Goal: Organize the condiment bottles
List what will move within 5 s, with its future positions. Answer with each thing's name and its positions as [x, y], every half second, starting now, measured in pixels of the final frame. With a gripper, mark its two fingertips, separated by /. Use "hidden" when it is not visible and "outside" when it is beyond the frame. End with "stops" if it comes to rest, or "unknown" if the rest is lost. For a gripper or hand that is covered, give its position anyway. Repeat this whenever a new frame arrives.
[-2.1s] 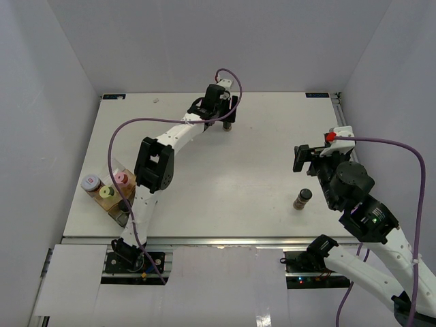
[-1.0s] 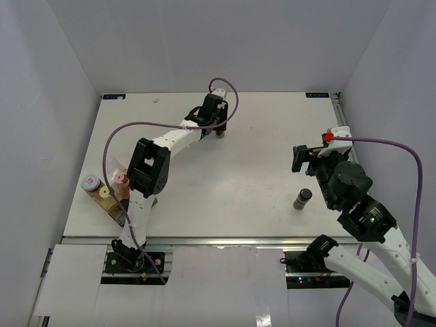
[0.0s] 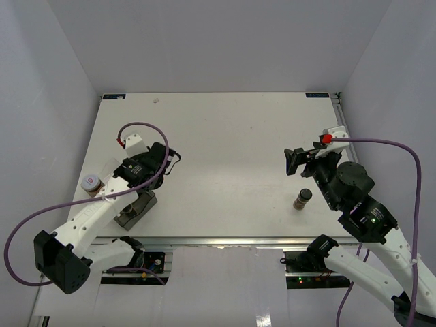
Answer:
robot's left gripper: [141, 175]/[151, 169] [126, 195]/[135, 187] [122, 204]/[130, 195] [126, 202]/[133, 193] [127, 203]/[135, 194] [126, 205]/[136, 193] [125, 206]/[138, 191] [126, 198]/[139, 182] [130, 184]/[147, 171] [209, 156]/[227, 158] [210, 161]/[228, 166]
robot's right gripper: [286, 149]/[313, 142] [285, 149]/[312, 142] [285, 149]/[312, 142] [285, 149]/[312, 142] [285, 149]/[313, 142] [286, 149]/[313, 143] [287, 149]/[314, 143] [286, 149]/[313, 143] [286, 149]/[313, 142] [282, 156]/[309, 156] [296, 181]/[319, 191]

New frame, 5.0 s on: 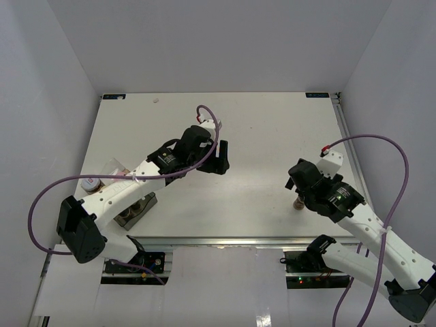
black-capped spice bottle: [302, 199] [302, 199] [302, 199] [302, 199] [299, 198] [257, 180] [222, 173] [213, 174] stops
robot's left gripper: [210, 161]/[229, 166] [204, 164]/[223, 168] [203, 165]/[222, 169] [202, 165]/[222, 170] [201, 165]/[220, 170] [173, 152]/[192, 149] [153, 149]/[172, 144] [154, 149]/[172, 144] [154, 149]/[173, 144] [157, 149]/[175, 145] [167, 150]/[183, 148]
robot's right gripper: [295, 179]/[318, 189] [299, 189]/[321, 201] [300, 187]/[318, 197] [295, 186]/[312, 194] [298, 190]/[308, 195] [266, 174]/[277, 173] [212, 172]/[220, 165] [205, 174]/[212, 166] [205, 177]/[212, 167] [204, 180]/[214, 166] [225, 139]/[244, 129]

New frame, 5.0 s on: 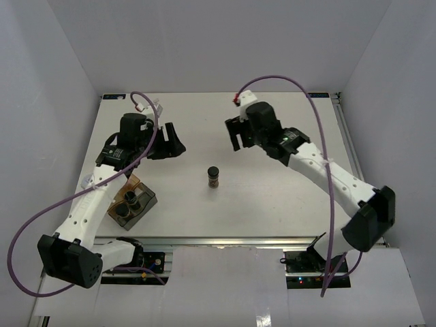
black-capped spice bottle: [213, 177] [213, 177] [213, 177] [213, 177] [213, 177] [193, 178] [164, 179] [142, 187] [143, 186] [143, 188] [141, 189]
robot's left gripper: [169, 150]/[186, 149] [197, 161]/[215, 164] [202, 166]/[220, 170] [204, 169]/[221, 174] [205, 174]/[220, 178] [202, 176]/[213, 178] [160, 165]/[172, 163] [137, 189]/[149, 185] [139, 188]/[151, 184] [134, 193]/[145, 186] [136, 192]/[147, 185]
robot's right gripper: [232, 138]/[251, 129] [272, 145]/[296, 140] [271, 148]/[295, 143] [272, 147]/[296, 143] [272, 149]/[296, 144] [272, 149]/[296, 145] [270, 149]/[295, 144] [267, 150]/[291, 145] stops

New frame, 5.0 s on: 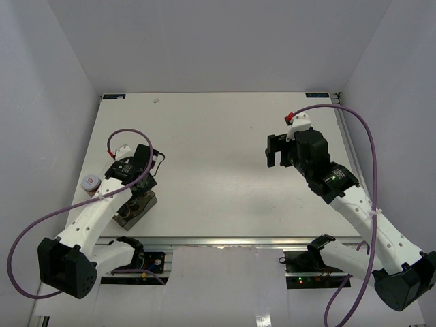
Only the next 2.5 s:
robot's left gripper: [136, 192]/[147, 185] [137, 194]/[147, 187] [134, 197]/[150, 186] [133, 190]/[151, 178] [146, 155]/[168, 146] [205, 141]/[224, 145]
robot's right gripper: [267, 150]/[291, 145] [267, 149]/[291, 143] [266, 151]/[290, 145] [266, 151]/[290, 145] [261, 153]/[283, 148] [258, 152]/[280, 147]

